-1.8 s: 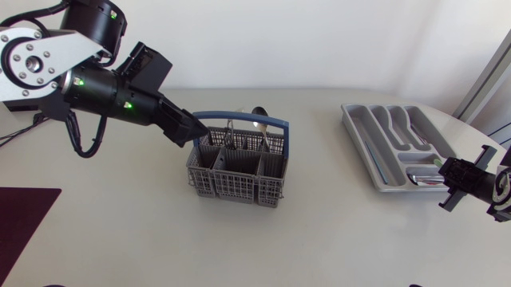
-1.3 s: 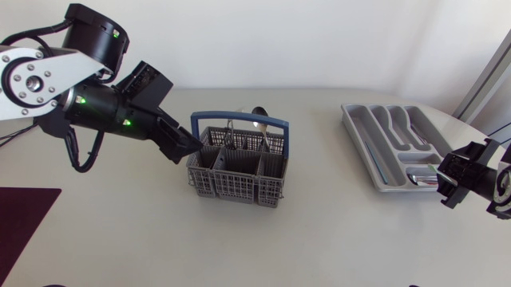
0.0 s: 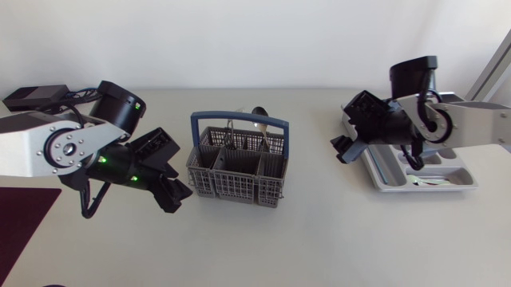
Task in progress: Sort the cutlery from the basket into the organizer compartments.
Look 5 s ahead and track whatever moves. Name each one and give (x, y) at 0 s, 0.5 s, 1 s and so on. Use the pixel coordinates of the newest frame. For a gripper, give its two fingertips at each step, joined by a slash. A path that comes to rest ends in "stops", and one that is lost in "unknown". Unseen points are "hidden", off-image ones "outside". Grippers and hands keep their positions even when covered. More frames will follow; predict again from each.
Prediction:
grey cutlery basket with blue handle: (239, 163) (238, 163) (236, 166) (234, 169) (236, 174) stops
metal fork: (230, 140) (230, 141) (228, 143) (229, 150) (237, 154) stops
large metal spoon: (263, 134) (263, 135) (263, 140) (266, 157) (270, 174) stops
robot's left gripper: (177, 180)/(191, 200) (190, 200)/(192, 202) (196, 194)/(197, 195) (197, 170)/(198, 171) (201, 161)/(202, 163) (192, 126)/(201, 130) (207, 132)/(220, 137) (210, 135)/(225, 139) (211, 131)/(226, 135) (218, 139)/(228, 143) (223, 143)/(227, 145)
robot's right gripper: (332, 145)/(351, 124) (300, 130)/(301, 129) (278, 144)/(278, 144) (276, 178)/(276, 178) (282, 197)/(282, 196) (298, 190)/(310, 177) (302, 191)/(317, 174) (305, 199)/(319, 183) (307, 201)/(321, 184) stops

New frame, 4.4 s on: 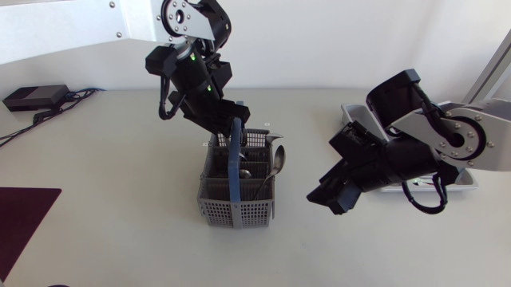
metal fork: (238, 154) (239, 154) (239, 153) (238, 144) (226, 137) (206, 113) (184, 75) (203, 78) (250, 109) (296, 139) (316, 151)
robot's left gripper: (216, 137)/(229, 141) (222, 143)/(226, 144) (226, 143)/(226, 143) (222, 134)/(222, 134) (206, 123)/(206, 123) (165, 118)/(165, 118) (139, 72)/(139, 72) (164, 11)/(164, 11) (262, 112)/(262, 112) (279, 127)/(280, 127) (279, 132)/(279, 132)
robot's right gripper: (307, 201)/(321, 184) (307, 203)/(322, 186) (308, 207)/(322, 190) (308, 207)/(322, 190) (307, 208)/(321, 189) (304, 212)/(317, 192) (311, 174)/(329, 147) (322, 141)/(346, 107) (329, 155)/(353, 113) (306, 165)/(327, 128) (300, 155)/(306, 146)

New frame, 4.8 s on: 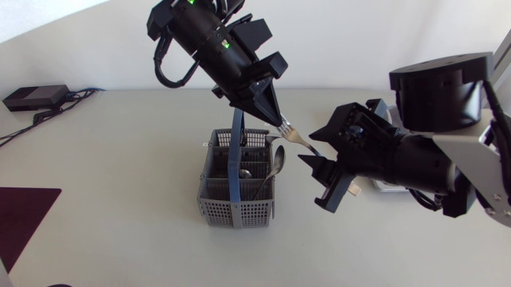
metal fork: (315, 151) (317, 150) (315, 155) (384, 137) (417, 114) (411, 123) (404, 129) (400, 131) stops
robot's left gripper: (279, 131)/(280, 131) (278, 134)/(278, 134) (266, 114)/(292, 111) (218, 87)/(245, 81) (183, 110)/(211, 117) (170, 132)/(199, 150) (170, 135)/(199, 157) (161, 160)/(186, 189) (171, 181)/(192, 215) (184, 204)/(200, 235) (205, 230)/(207, 235)
robot's right gripper: (298, 159)/(311, 137) (303, 153)/(304, 151) (307, 159)/(307, 157) (375, 140)/(375, 139) (408, 116)/(409, 116) (404, 126)/(404, 126) (399, 131)/(404, 131) (381, 120)/(399, 118) (330, 133)/(349, 125) (297, 133)/(313, 127) (280, 125)/(283, 124)

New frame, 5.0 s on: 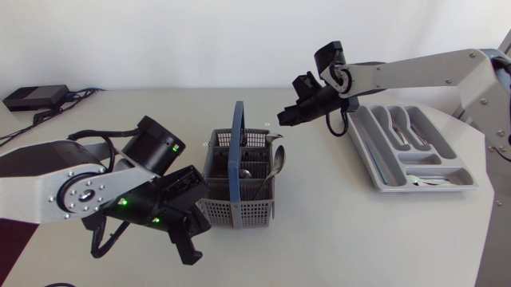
grey cutlery basket with blue handle: (237, 174) (234, 168) (231, 171) (228, 173) (228, 176) (236, 179) (244, 183) (247, 183) (244, 177) (242, 172) (241, 171)
large metal spoon: (271, 174) (264, 171) (256, 177) (248, 183) (240, 189) (236, 192) (232, 194) (228, 194) (224, 187) (220, 181) (219, 179)
robot's left gripper: (205, 230)/(207, 235) (195, 210)/(196, 212) (188, 202)/(189, 203) (157, 202)/(158, 203) (180, 214)/(181, 216) (177, 203)/(178, 204) (185, 189)/(186, 190) (206, 174)/(207, 175) (202, 162)/(203, 163) (175, 150)/(183, 156) (165, 137)/(175, 159)
robot's right gripper: (280, 125)/(283, 124) (266, 127)/(267, 127) (269, 135)/(269, 135) (283, 161)/(283, 161) (282, 149)/(282, 149) (270, 155)/(270, 155) (285, 174)/(285, 174) (299, 174)/(299, 174) (289, 174)/(289, 174) (305, 160)/(308, 158) (317, 166)/(332, 157)

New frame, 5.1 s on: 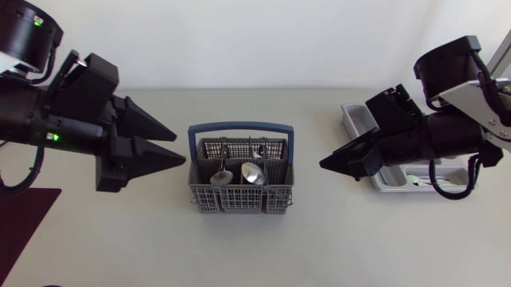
large metal spoon: (219, 179) (219, 179) (220, 179) (220, 177) (204, 163) (180, 142) (221, 149) (262, 155) (285, 163) (294, 171) (296, 175)
robot's left gripper: (176, 145)/(185, 170) (205, 163)/(213, 189) (217, 173)/(225, 197) (224, 186)/(225, 190) (210, 169)/(211, 171) (180, 139)/(180, 140) (172, 94)/(172, 96) (263, 142)/(263, 143) (297, 161)/(298, 162) (300, 164)/(301, 165) (294, 158)/(296, 161)
robot's right gripper: (319, 167)/(333, 157) (321, 177)/(336, 166) (320, 178)/(335, 167) (320, 181)/(335, 169) (320, 185)/(335, 173) (322, 187)/(336, 174) (336, 173)/(352, 155) (327, 190)/(340, 159) (294, 204)/(303, 172) (287, 200)/(291, 184) (284, 200)/(284, 199)

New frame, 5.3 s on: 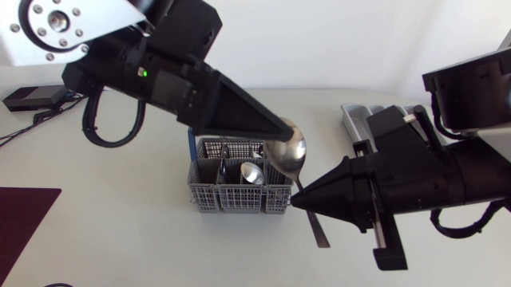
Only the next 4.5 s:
large metal spoon: (297, 179) (377, 116) (394, 107) (392, 114) (390, 123) (389, 126) (388, 127) stops
robot's left gripper: (284, 138)/(292, 148) (219, 54)/(234, 58) (221, 121)/(240, 160) (221, 131)/(235, 176) (224, 136)/(236, 184) (229, 128)/(240, 177) (245, 143)/(243, 191) (257, 156)/(245, 194) (258, 149)/(243, 183) (267, 169)/(248, 200)
robot's right gripper: (289, 203)/(289, 203) (364, 136)/(364, 136) (389, 116)/(389, 116) (388, 115)/(388, 115) (383, 130)/(383, 130) (382, 126)/(399, 123) (376, 141)/(396, 136) (364, 164)/(385, 157) (361, 169)/(380, 161) (360, 172)/(380, 163)

